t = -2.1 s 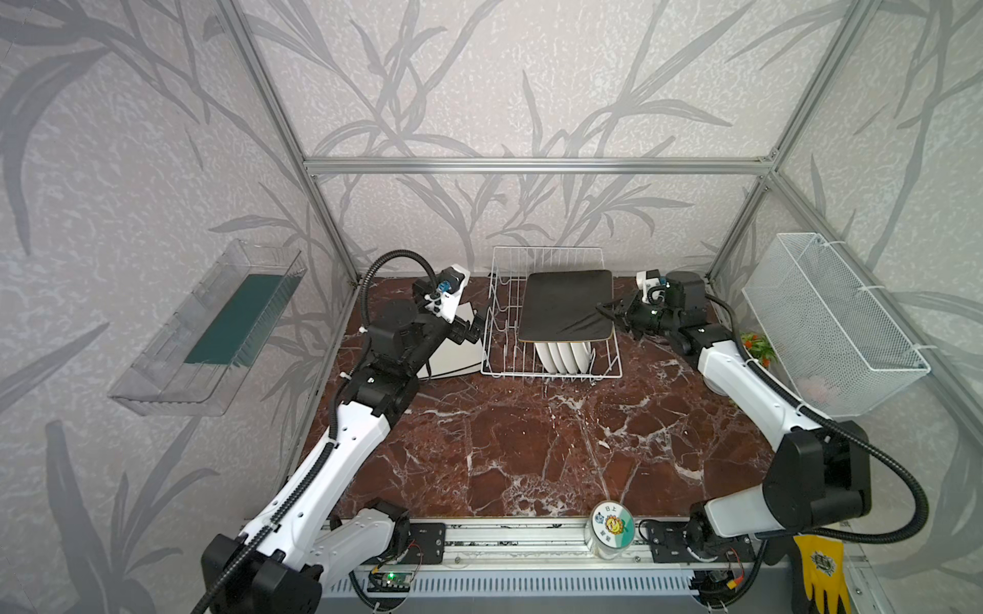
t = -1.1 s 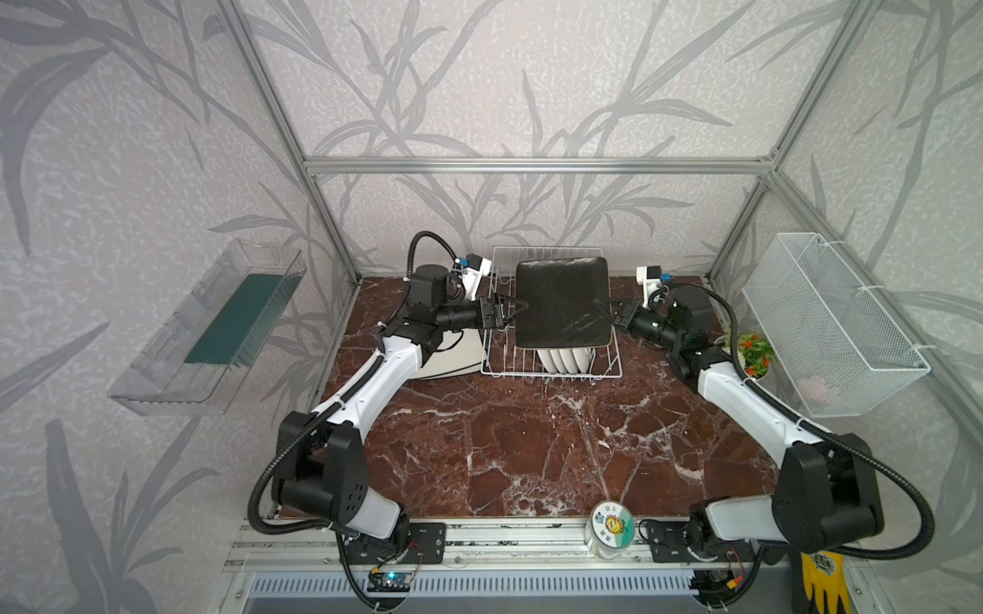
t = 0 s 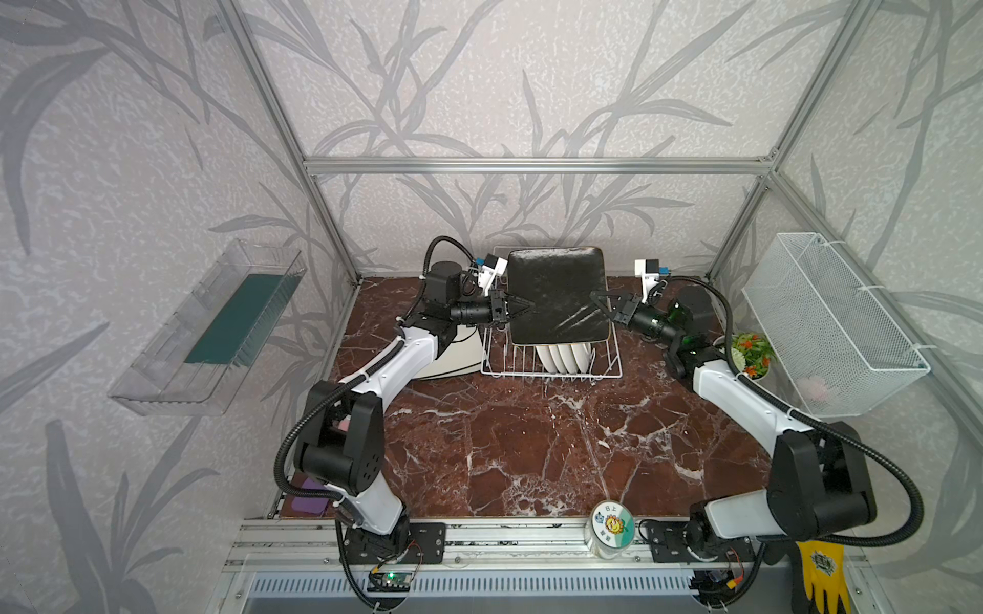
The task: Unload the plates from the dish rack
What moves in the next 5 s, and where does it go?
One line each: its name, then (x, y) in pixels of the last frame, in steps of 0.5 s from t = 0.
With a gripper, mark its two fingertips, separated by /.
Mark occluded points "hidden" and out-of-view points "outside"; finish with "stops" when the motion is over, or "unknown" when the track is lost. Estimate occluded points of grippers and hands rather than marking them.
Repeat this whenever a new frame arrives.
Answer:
black square plate: (558, 296) (561, 299) (553, 298) (529, 287) (472, 284) (438, 301) (429, 316) (431, 322) (433, 329) stops
robot's left gripper: (534, 308)/(536, 307) (536, 309)/(538, 308) (528, 306)/(530, 305) (508, 297)/(510, 296) (449, 292)/(452, 291) (411, 313)/(415, 311) (409, 330)/(413, 328) (415, 333)/(418, 332) (418, 339)/(420, 336) stops
robot's right gripper: (590, 294)/(591, 294) (588, 295)/(591, 299) (587, 295)/(598, 305) (594, 295)/(615, 298) (591, 312)/(618, 309) (590, 315)/(618, 310) (590, 317)/(618, 312) (589, 319)/(615, 314) stops

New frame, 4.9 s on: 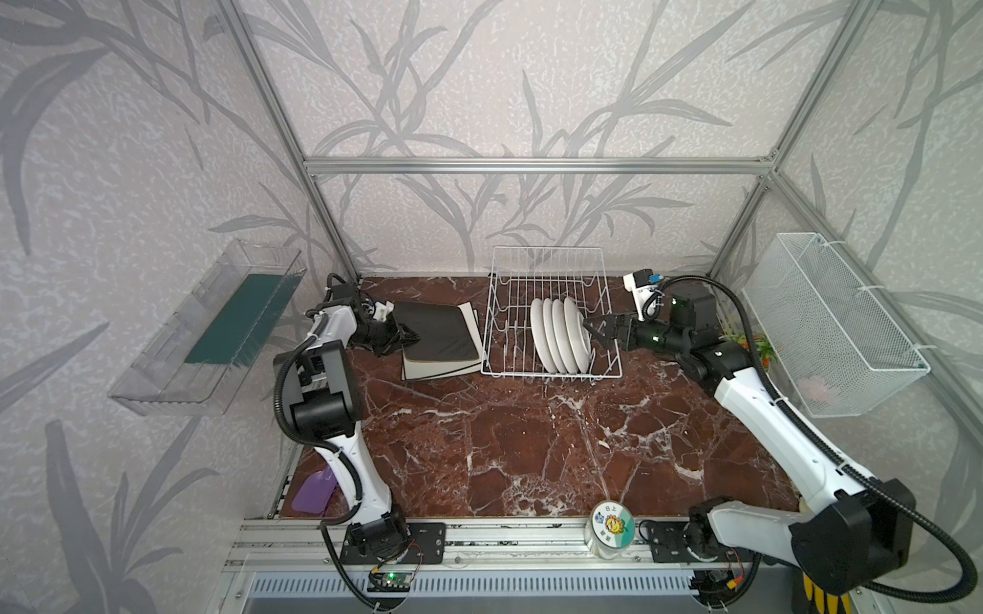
robot's left gripper: (416, 341)/(420, 337) (409, 351)/(421, 339) (404, 355)/(422, 338) (400, 356)/(422, 336) (387, 340)/(412, 319) (403, 317)/(432, 299) (467, 316)/(496, 308) (509, 331)/(531, 326) (530, 327)/(540, 324) (539, 330)/(544, 328) (549, 327)/(550, 326)

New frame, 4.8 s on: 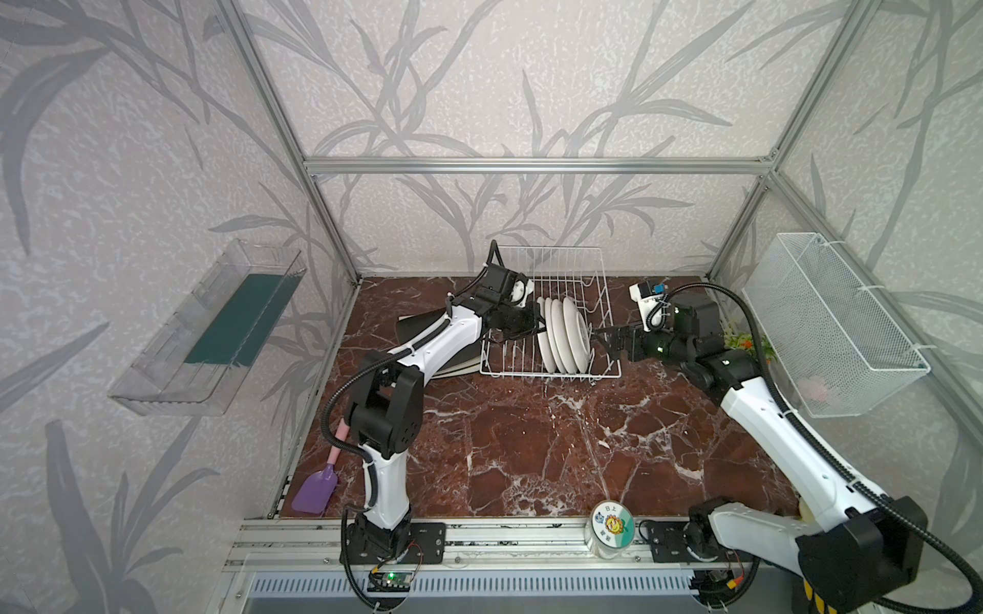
round white plate with red characters: (545, 335) (547, 335) (547, 330) (546, 323) (540, 311) (534, 299) (513, 276) (507, 283) (512, 295) (516, 301) (520, 305)
robot's left gripper: (545, 327)/(547, 326) (549, 327)/(550, 327) (549, 327)/(551, 327) (549, 316)/(550, 315) (546, 307)/(547, 307) (535, 293)/(536, 293) (513, 280)/(515, 280) (506, 305)/(507, 306) (510, 327)/(511, 328) stops
robot's right gripper: (595, 333)/(627, 326) (595, 333)/(627, 326) (596, 332)/(628, 325) (596, 332)/(628, 326) (596, 330)/(628, 325) (596, 321)/(627, 320) (591, 318)/(619, 321) (586, 296)/(611, 304) (567, 290)/(588, 301) (554, 296)/(573, 308) (556, 296)/(574, 307)

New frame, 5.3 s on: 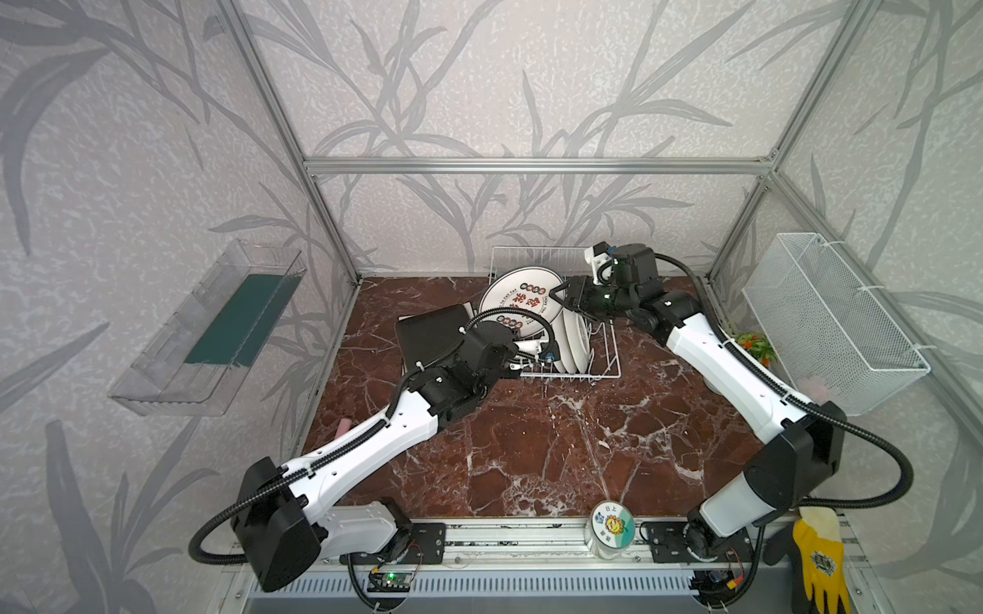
round white plate with red characters: (522, 304) (524, 305) (531, 301) (553, 290) (551, 303) (545, 310) (542, 313) (542, 315) (541, 318) (526, 333) (514, 393)
robot's left gripper: (517, 331)/(517, 333) (518, 333)/(518, 335) (518, 315)/(524, 342) (486, 299)/(512, 335) (470, 294)/(502, 305) (502, 309)/(520, 311) (509, 316)/(517, 317) (511, 319)/(512, 319) (512, 320)/(512, 320) (497, 335)/(498, 335) (483, 396)/(484, 396)
robot's right gripper: (549, 293)/(562, 300) (548, 301)/(552, 303) (550, 301)/(552, 303) (579, 287)/(581, 289) (580, 301)/(581, 302) (571, 304)/(573, 304) (565, 306)/(567, 306) (564, 308)/(566, 308) (558, 313)/(566, 313) (570, 331)/(594, 318) (579, 354)/(604, 332)

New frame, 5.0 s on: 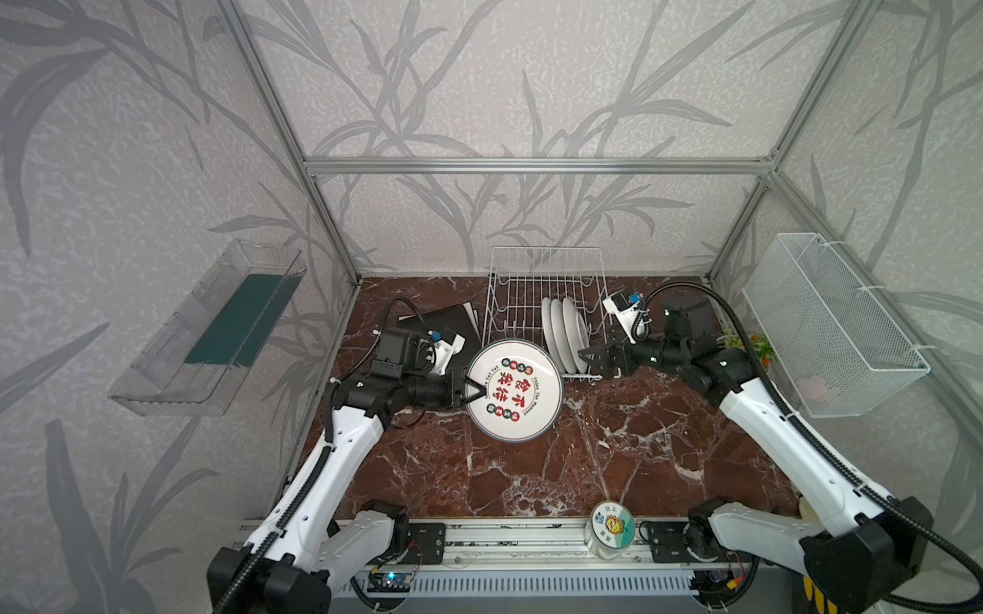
round white plate with red characters: (515, 390) (508, 426) (515, 434) stops
robot's left gripper: (484, 392)/(485, 391) (481, 429)/(482, 429) (490, 431)/(491, 431) (493, 438)/(494, 437) (475, 446)/(490, 440) (465, 433)/(497, 420) (461, 373)/(496, 363) (480, 331)/(505, 327) (517, 322)/(537, 319) (539, 326)/(550, 324) (545, 328)/(552, 327)

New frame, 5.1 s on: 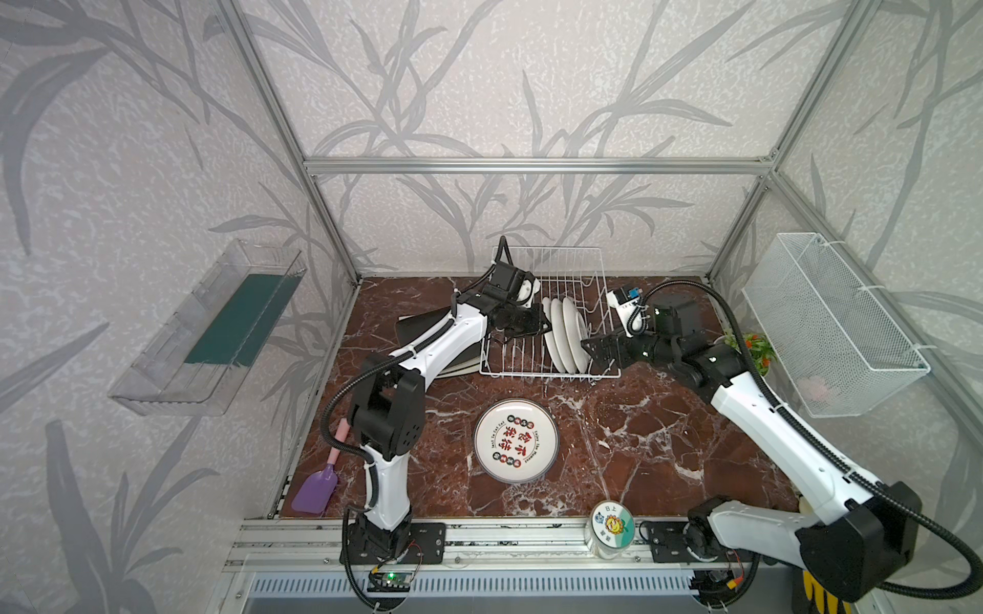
round white plate with orange pattern: (553, 335) (558, 335) (559, 334) (561, 333) (560, 331) (557, 325) (551, 318) (542, 308) (531, 296) (519, 284) (531, 297)
robot's left gripper: (546, 329)/(552, 328) (555, 329)/(557, 328) (559, 328)/(560, 328) (560, 324)/(561, 324) (557, 321)/(558, 321) (553, 315)/(554, 315) (546, 311)/(547, 311) (543, 308)/(544, 307) (535, 304)/(537, 304) (515, 306)/(516, 307) (524, 331)/(525, 332)
robot's right gripper: (582, 343)/(614, 328) (583, 342)/(615, 327) (583, 341)/(615, 326) (583, 340)/(615, 325) (584, 341)/(616, 327) (586, 337)/(619, 326) (590, 334)/(624, 322) (591, 334)/(625, 322) (592, 331)/(626, 322) (592, 316)/(626, 310) (584, 313)/(616, 311)

